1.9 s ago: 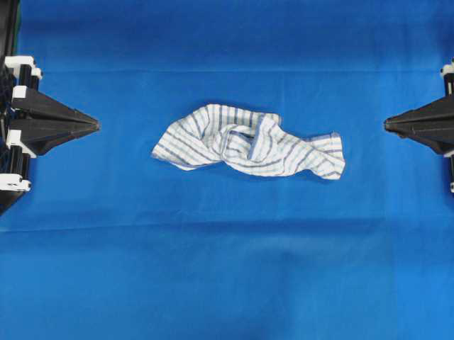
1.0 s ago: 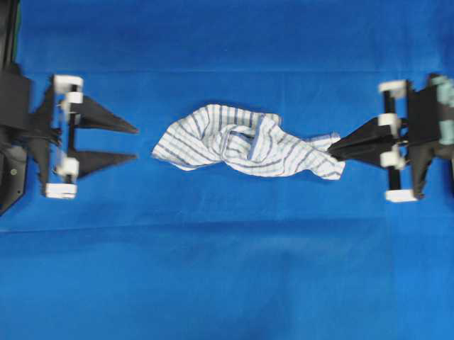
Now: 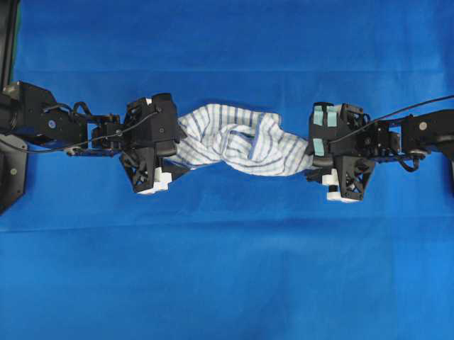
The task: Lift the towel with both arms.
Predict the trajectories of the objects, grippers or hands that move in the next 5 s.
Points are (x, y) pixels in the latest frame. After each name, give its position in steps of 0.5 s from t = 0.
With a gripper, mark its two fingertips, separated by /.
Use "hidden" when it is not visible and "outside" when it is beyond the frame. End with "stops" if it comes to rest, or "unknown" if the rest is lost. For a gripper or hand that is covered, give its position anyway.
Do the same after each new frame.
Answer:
white towel with blue stripes: (247, 142) (245, 140) (243, 135) (233, 119) (230, 88) (234, 67) (236, 115) (238, 136) stops
robot's left gripper: (188, 133)/(191, 175) (187, 142)/(188, 159) (185, 141)/(185, 145) (164, 117)/(164, 122) (136, 79)/(136, 85) (127, 55)/(127, 62) (124, 19)/(128, 91) (139, 41)/(142, 110) (167, 88)/(169, 142) (174, 120)/(176, 166) (175, 133)/(176, 175)
robot's right gripper: (306, 182)/(308, 144) (304, 172)/(306, 147) (301, 159)/(302, 144) (289, 129)/(290, 110) (295, 79)/(298, 56) (324, 48)/(327, 20) (320, 69)/outside (318, 89)/(326, 26) (307, 144)/(312, 95) (291, 172)/(295, 129) (282, 186)/(285, 147)

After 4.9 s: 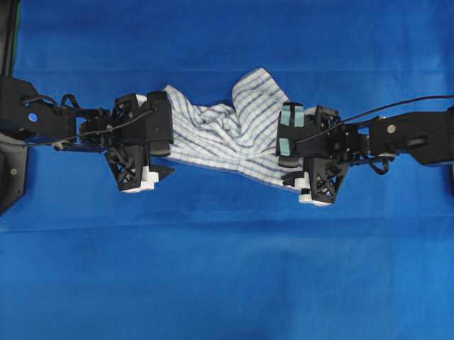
white towel with blue stripes: (238, 137) (238, 135) (238, 131) (232, 105) (230, 81) (239, 71) (244, 82) (249, 94) (253, 103) stops
robot's left gripper: (175, 132)/(176, 175) (172, 152)/(173, 158) (174, 141)/(174, 144) (157, 103)/(157, 107) (139, 53)/(140, 58) (133, 38)/(133, 44) (129, 4)/(134, 76) (144, 33)/(149, 100) (181, 71)/(186, 126) (206, 97)/(210, 144) (226, 107)/(231, 150)
robot's right gripper: (282, 185)/(285, 146) (280, 175)/(281, 159) (280, 162)/(281, 148) (293, 106)/(295, 89) (319, 51)/(323, 30) (334, 35)/(338, 13) (330, 51)/outside (323, 80)/(337, 20) (308, 123)/(318, 76) (303, 129)/(313, 89) (311, 137)/(321, 100)

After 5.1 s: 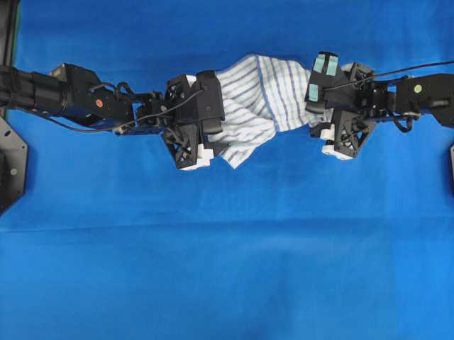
white towel with blue stripes: (253, 103) (250, 90) (248, 77) (245, 64) (222, 41) (220, 37) (238, 76) (234, 88) (230, 101) stops
robot's left gripper: (228, 108)/(232, 149) (226, 123)/(226, 126) (208, 95)/(208, 99) (163, 58)/(164, 63) (112, 24)/(113, 30) (115, 26)/(116, 32) outside/(116, 59) (151, 52)/(156, 112) (186, 116)/(187, 166) (195, 142)/(195, 185) (197, 149)/(197, 178)
robot's right gripper: (312, 136)/(322, 99) (315, 123)/(319, 108) (311, 91)/(317, 75) (326, 33)/(335, 13) outside outside (333, 4)/outside (316, 79)/(333, 27) (302, 142)/(311, 97) (295, 167)/(300, 127) (291, 159)/(296, 128)

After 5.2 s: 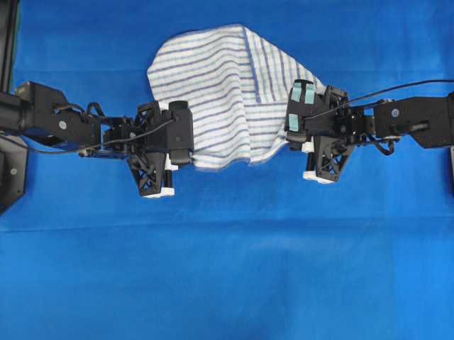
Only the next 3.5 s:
white towel with blue stripes: (230, 99) (225, 99) (213, 108) (208, 75) (211, 59) (220, 83) (233, 118) (233, 118)
robot's left gripper: (195, 157)/(195, 162) (185, 129)/(186, 134) (150, 77)/(150, 82) (110, 30)/(110, 37) (105, 24)/(105, 31) outside/(103, 63) (113, 16)/(121, 84) (148, 51)/(155, 109)
robot's right gripper: (293, 149)/(295, 136) (298, 122)/(301, 108) (312, 65)/(317, 48) (328, 17)/outside (331, 11)/outside (325, 29)/outside (321, 52)/outside (303, 98)/(317, 48)

